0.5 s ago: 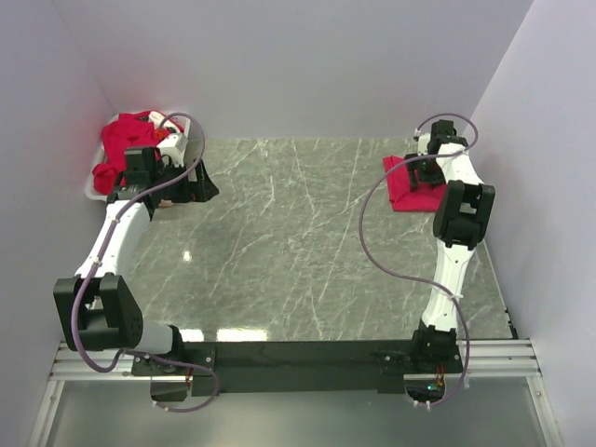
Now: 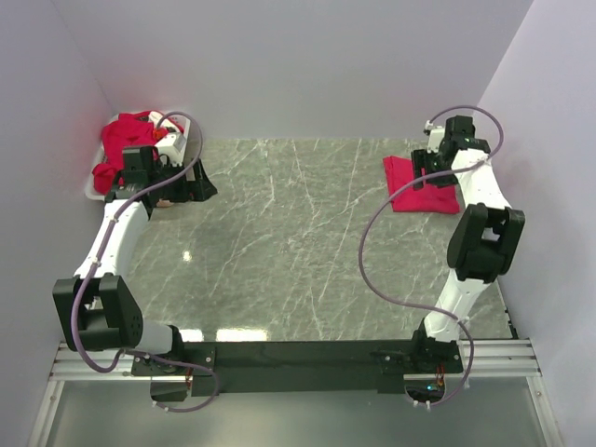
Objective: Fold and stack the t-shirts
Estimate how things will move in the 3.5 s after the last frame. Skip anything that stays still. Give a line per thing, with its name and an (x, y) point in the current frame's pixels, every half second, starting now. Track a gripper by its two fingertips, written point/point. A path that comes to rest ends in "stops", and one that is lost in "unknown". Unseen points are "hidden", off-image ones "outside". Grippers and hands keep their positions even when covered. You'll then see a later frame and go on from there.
folded red t-shirt: (421, 184) (420, 180) (420, 175) (420, 168) (420, 166) (417, 162) stops
robot's left gripper: (190, 190)/(216, 190) (188, 190)/(214, 190) (185, 191)/(211, 190) (186, 193)/(211, 191) (188, 194)/(213, 192) (189, 194)/(214, 192) (186, 187)/(212, 185) (208, 194)/(233, 199)
robot's right gripper: (414, 189)/(436, 187) (409, 219)/(428, 219) (410, 202)/(428, 202) (413, 192)/(432, 192) (409, 191)/(431, 190) (401, 185)/(425, 185) (401, 184)/(426, 183) (381, 204)/(407, 198)

